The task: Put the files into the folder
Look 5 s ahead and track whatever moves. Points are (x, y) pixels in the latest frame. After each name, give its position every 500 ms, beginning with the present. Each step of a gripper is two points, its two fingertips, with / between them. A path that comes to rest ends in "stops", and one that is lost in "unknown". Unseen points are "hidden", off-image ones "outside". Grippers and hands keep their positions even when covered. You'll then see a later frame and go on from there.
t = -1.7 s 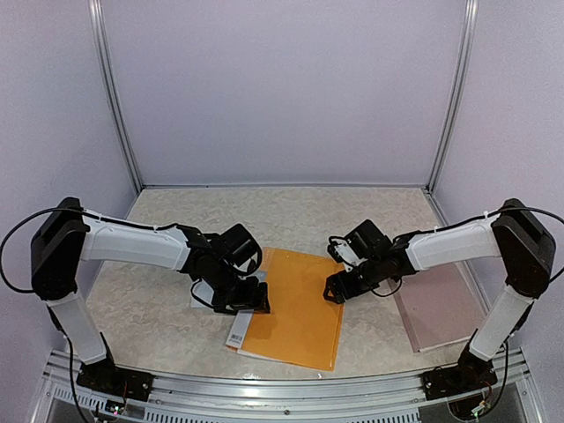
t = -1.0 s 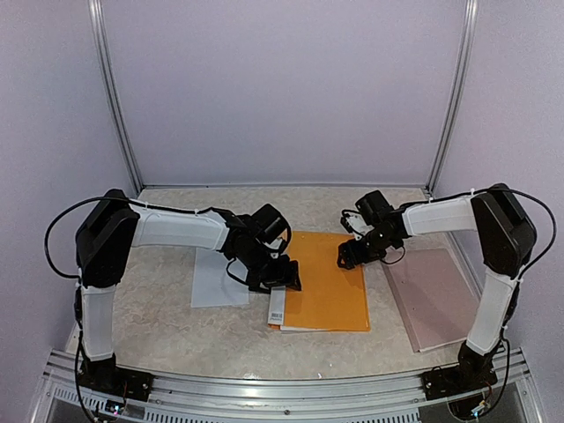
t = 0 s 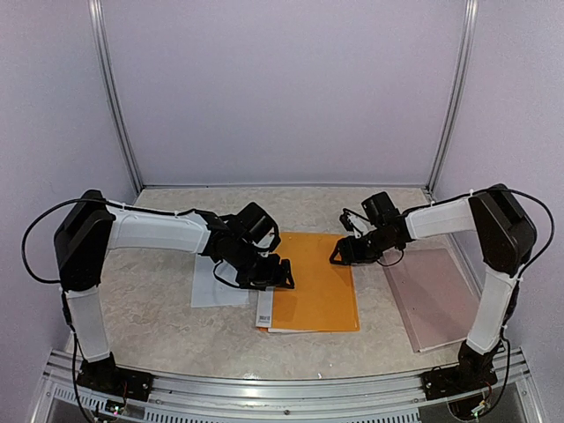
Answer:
orange folder: (308, 282) (307, 278) (299, 274) (294, 273) (290, 273) (288, 273) (283, 273) (263, 273) (251, 279) (250, 285) (260, 287)
robot's left gripper: (266, 288)/(293, 286) (268, 289)/(294, 287) (257, 267)/(285, 265) (243, 247)/(272, 243) (239, 239)/(268, 231) (249, 247)/(276, 242) (221, 245)/(244, 238) (173, 266)/(196, 256) (151, 280)/(175, 268) (130, 273)/(157, 261) (138, 270)/(168, 260)
robot's right gripper: (331, 260)/(348, 259) (329, 238)/(340, 242) (316, 221)/(325, 225) (288, 205)/(298, 208) (261, 209)/(272, 212) (254, 205)/(266, 208) (253, 197)/(269, 197) (265, 195)/(284, 193) (279, 242)/(298, 238) (245, 285)/(266, 273) (265, 286)/(276, 278)

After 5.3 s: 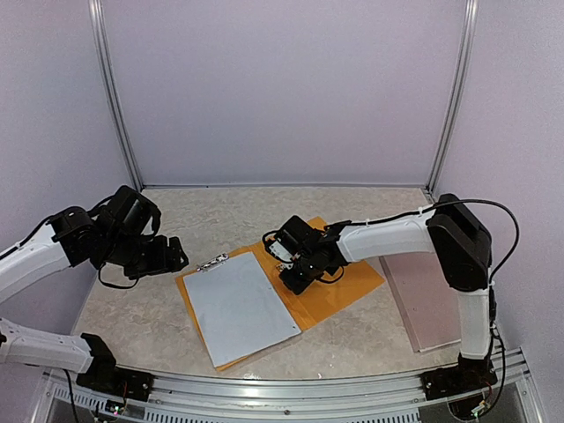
orange folder: (275, 290) (273, 296) (277, 296) (285, 290) (285, 290) (285, 290) (285, 290) (285, 290) (285, 290) (286, 293) (287, 297)
robot's left gripper: (157, 267)/(187, 261) (191, 253)/(220, 256) (225, 246)/(247, 253) (258, 245)/(270, 258) (274, 248)/(279, 265) (278, 257)/(283, 277) (276, 261)/(281, 281) (274, 261)/(279, 281) (273, 263)/(277, 283) (272, 263)/(276, 282) (280, 269)/(281, 280)
robot's right gripper: (289, 283)/(294, 278) (291, 288)/(292, 284) (293, 280)/(294, 274) (293, 264)/(301, 256) (303, 266)/(313, 265) (305, 270)/(312, 270) (304, 267)/(309, 268) (303, 268)/(306, 268) (302, 268)/(303, 268) (300, 271)/(301, 271) (299, 274)/(299, 274)

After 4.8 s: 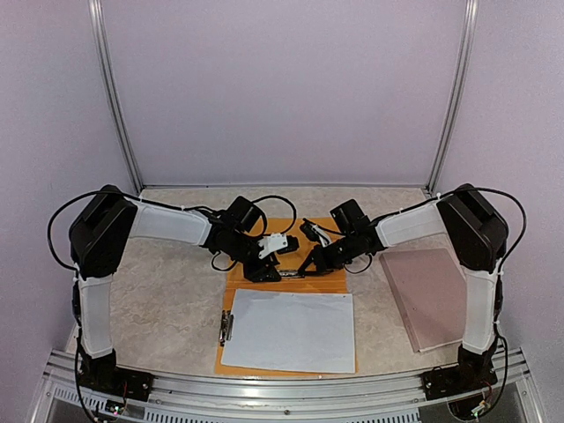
robot's left gripper: (277, 265)/(279, 280) (280, 273)/(281, 280) (277, 277)/(278, 282) (276, 280)/(276, 281) (276, 281)/(276, 281) (277, 278)/(277, 283) (276, 258)/(279, 272) (248, 245)/(258, 260) (220, 241)/(237, 256) (205, 238)/(236, 255) (203, 239)/(235, 252)
robot's right gripper: (299, 273)/(300, 273) (300, 274)/(300, 274) (300, 272)/(301, 272) (299, 272)/(300, 272) (299, 269)/(299, 269) (299, 265)/(299, 265) (301, 260)/(302, 260) (284, 261)/(286, 260) (260, 281)/(265, 279) (267, 264)/(285, 255) (283, 271)/(301, 262)

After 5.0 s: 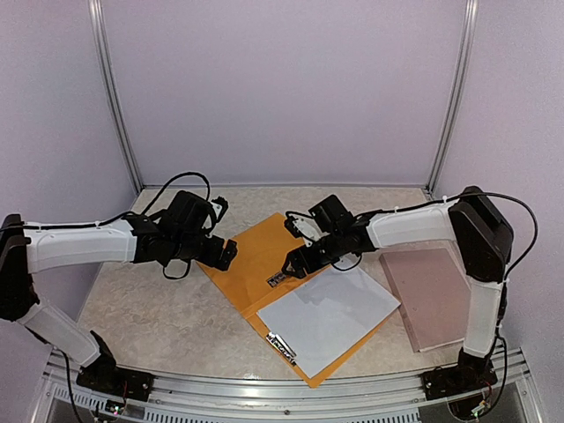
orange folder: (295, 294) (295, 294) (295, 294) (295, 294) (295, 294) (295, 294) (297, 293) (298, 286) (287, 272) (269, 258) (263, 252)
robot's left gripper: (203, 239)/(235, 252) (189, 238)/(221, 245) (175, 246)/(208, 244) (188, 278)/(217, 266) (209, 290)/(229, 273) (225, 292)/(241, 273) (228, 286)/(240, 269) (242, 267)/(246, 261) (244, 229)/(244, 229) (213, 219)/(213, 219) (208, 213)/(208, 213)
robot's right gripper: (283, 271)/(301, 262) (270, 276)/(286, 267) (254, 300)/(270, 287) (266, 281)/(284, 268) (309, 234)/(331, 227) (308, 248)/(327, 243) (311, 252)/(328, 249) (312, 252)/(330, 249) (322, 245)/(343, 240) (315, 250)/(334, 239) (288, 329)/(302, 304)

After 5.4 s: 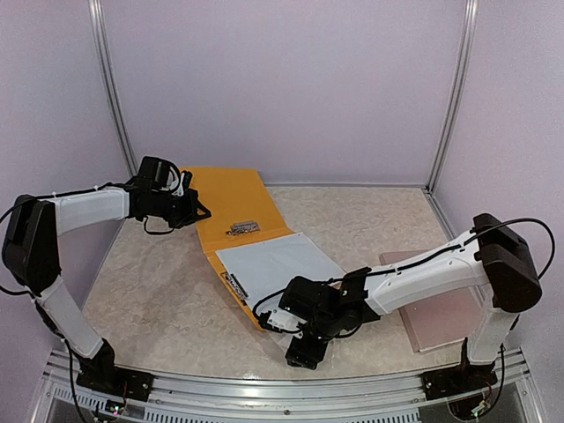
orange folder: (258, 249) (257, 249) (256, 250) (253, 250) (252, 250) (252, 250) (257, 254) (272, 270) (292, 294) (294, 295) (294, 301)
printed white paper sheet: (295, 314) (293, 315) (290, 317) (289, 317) (289, 317) (295, 320) (294, 325) (285, 306) (311, 257) (301, 228) (303, 240)
robot's left gripper: (209, 214)/(209, 214) (209, 215)/(209, 215) (207, 216)/(207, 216) (204, 216)/(204, 216) (202, 217)/(202, 217) (202, 217)/(202, 217) (203, 218)/(203, 218) (221, 235)/(221, 235) (244, 254)/(244, 254) (236, 259)/(249, 256) (220, 225)/(245, 225)
robot's right gripper: (290, 363)/(300, 336) (287, 357)/(293, 340) (287, 347)/(288, 345) (278, 363)/(283, 339) (272, 368)/(277, 339) (273, 361)/(275, 348) (284, 353)/(284, 352) (265, 293)/(265, 292) (303, 224)/(304, 224) (293, 205)/(293, 205) (295, 215)/(295, 214)

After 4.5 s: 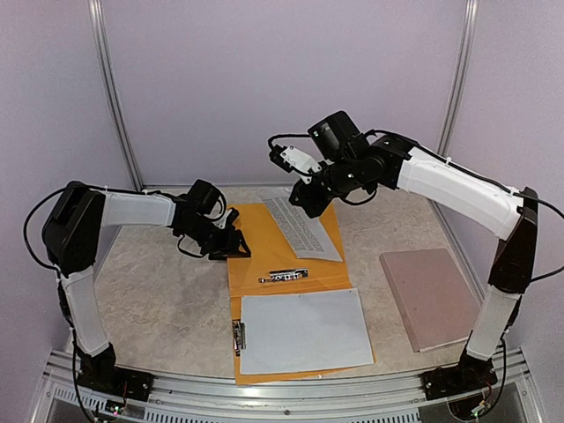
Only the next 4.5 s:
printed white paper sheet: (300, 226) (303, 241) (302, 246) (300, 252) (290, 241) (281, 238) (281, 250) (282, 253) stops
robot's left gripper: (235, 258)/(249, 254) (220, 224)/(245, 225) (243, 220)/(253, 233) (266, 232)/(267, 237) (260, 222)/(260, 222) (252, 228)/(252, 228) (252, 253)/(252, 253) (252, 259)/(254, 257) (247, 266)/(253, 261) (237, 268)/(251, 256)
robot's right gripper: (291, 203)/(291, 202) (295, 215)/(296, 215) (294, 230)/(294, 229) (292, 231)/(292, 230) (298, 224)/(308, 210) (306, 214)/(322, 198) (307, 226)/(323, 211) (305, 228)/(321, 213) (305, 232)/(321, 218) (305, 235)/(320, 221)

